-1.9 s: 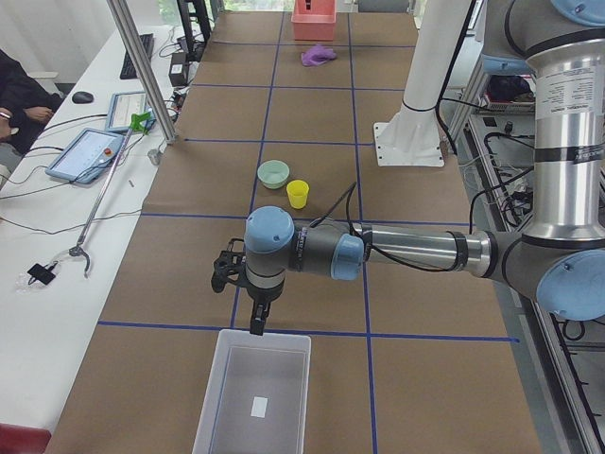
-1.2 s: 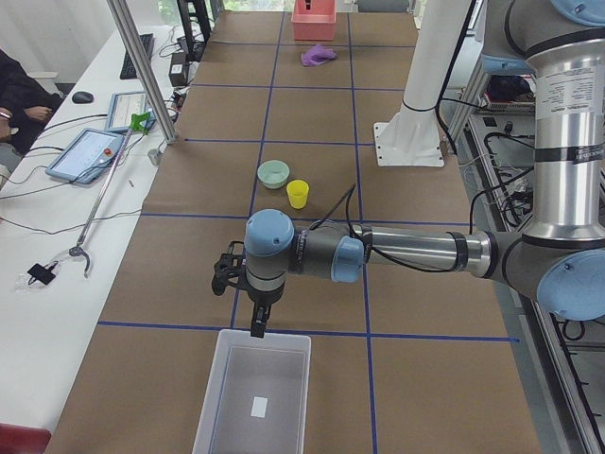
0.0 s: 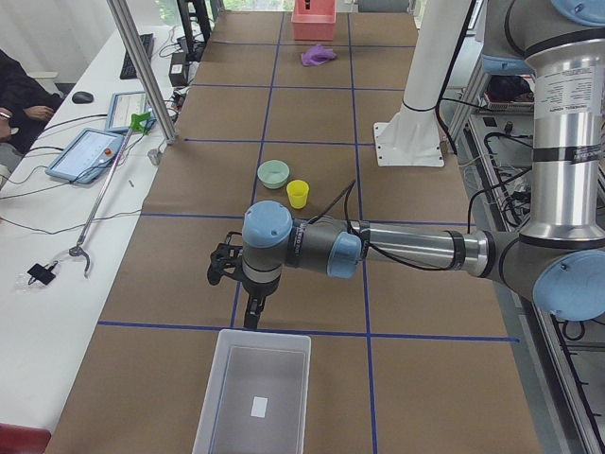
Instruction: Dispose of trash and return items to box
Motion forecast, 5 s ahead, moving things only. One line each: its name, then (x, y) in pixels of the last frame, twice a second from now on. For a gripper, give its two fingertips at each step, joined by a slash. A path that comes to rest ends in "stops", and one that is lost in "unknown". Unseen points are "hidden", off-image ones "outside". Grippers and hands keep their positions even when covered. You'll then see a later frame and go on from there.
robot's left gripper: (253, 324)/(262, 291) (256, 323)/(265, 289) (258, 313)/(266, 279) (265, 275)/(268, 244) (287, 226)/(284, 199) (298, 207)/(293, 185) (295, 197)/(289, 177) (298, 202)/(292, 182) (299, 208)/(293, 188) (302, 209)/(297, 191) (302, 200)/(302, 198)

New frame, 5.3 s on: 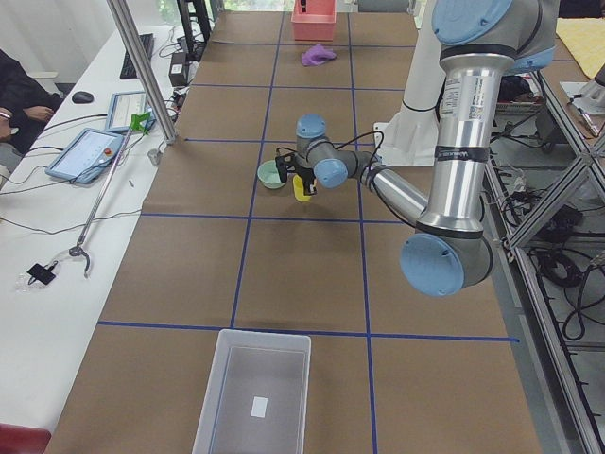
yellow cup: (303, 187) (284, 227) (264, 267) hidden hidden hidden hidden hidden (267, 436) stops
robot's left gripper: (307, 194)/(306, 193) (297, 206)/(297, 205) (267, 266)/(267, 265) (246, 351)/(246, 350) (255, 417)/(254, 415) (261, 437)/(261, 436) (271, 447)/(270, 445) outside/(261, 426) (220, 434)/(222, 388) (207, 314)/(204, 277) (241, 225)/(233, 198)

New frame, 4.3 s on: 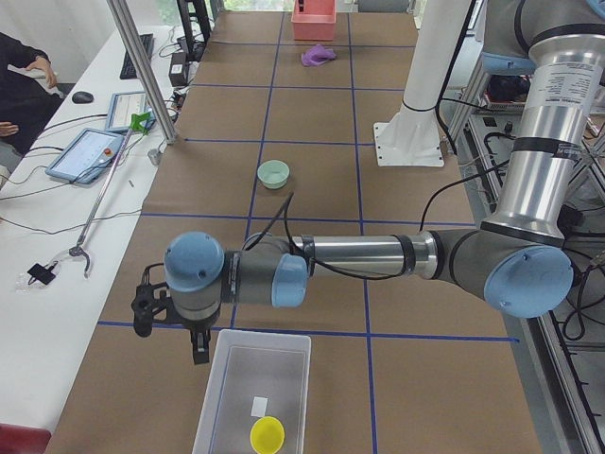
purple cloth: (318, 56) (318, 56) (318, 56) (318, 56) (318, 56) (317, 55) (315, 53) (310, 32) (306, 11) hidden hidden
robot's left gripper: (203, 355)/(202, 314) (231, 244)/(224, 216) (254, 202)/(244, 178) (258, 194)/(248, 170) (258, 194)/(248, 170) (260, 191)/(250, 168) (267, 195)/(258, 173) (276, 197)/(267, 176) (278, 202)/(270, 181) (277, 204)/(269, 184) (280, 191)/(272, 171)
robot's right gripper: (302, 13)/(302, 7) (302, 14)/(302, 8) (308, 28)/(306, 21) (314, 45)/(309, 38) (317, 53)/(312, 47) (317, 56)/(312, 51) (308, 46)/(308, 46) (302, 20)/(302, 20) outside outside outside

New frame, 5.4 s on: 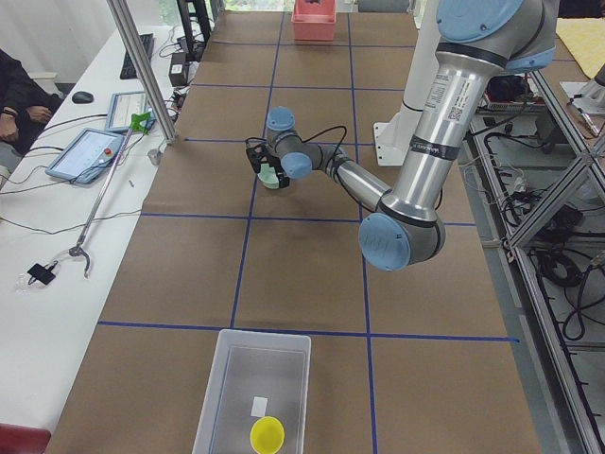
robot's left gripper: (281, 187)/(272, 168) (281, 188)/(273, 169) (282, 190)/(273, 172) (285, 193)/(277, 176) (283, 186)/(280, 180) (281, 175)/(281, 175) (275, 192)/(275, 191) (262, 244)/(262, 243) (251, 327)/(251, 326) (259, 378)/(259, 378) (262, 399)/(262, 398)

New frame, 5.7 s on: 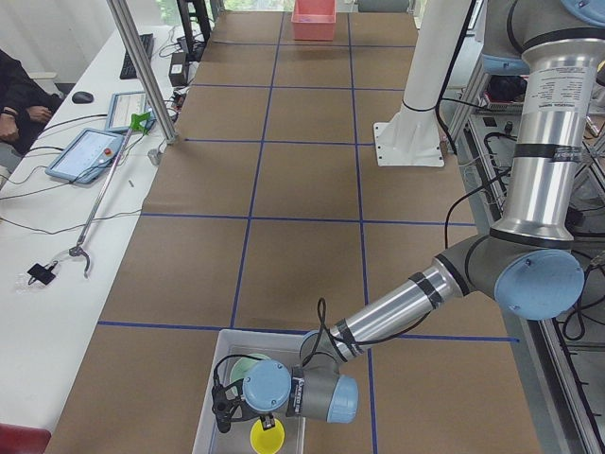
robot's left gripper: (261, 401)/(261, 400) (259, 392)/(258, 388) (250, 392)/(248, 360) (235, 375)/(240, 339) (225, 366)/(233, 329) (234, 344)/(244, 308) (258, 330)/(268, 295) (261, 322)/(270, 288) (265, 317)/(273, 284) (269, 324)/(276, 290) (270, 328)/(276, 294)

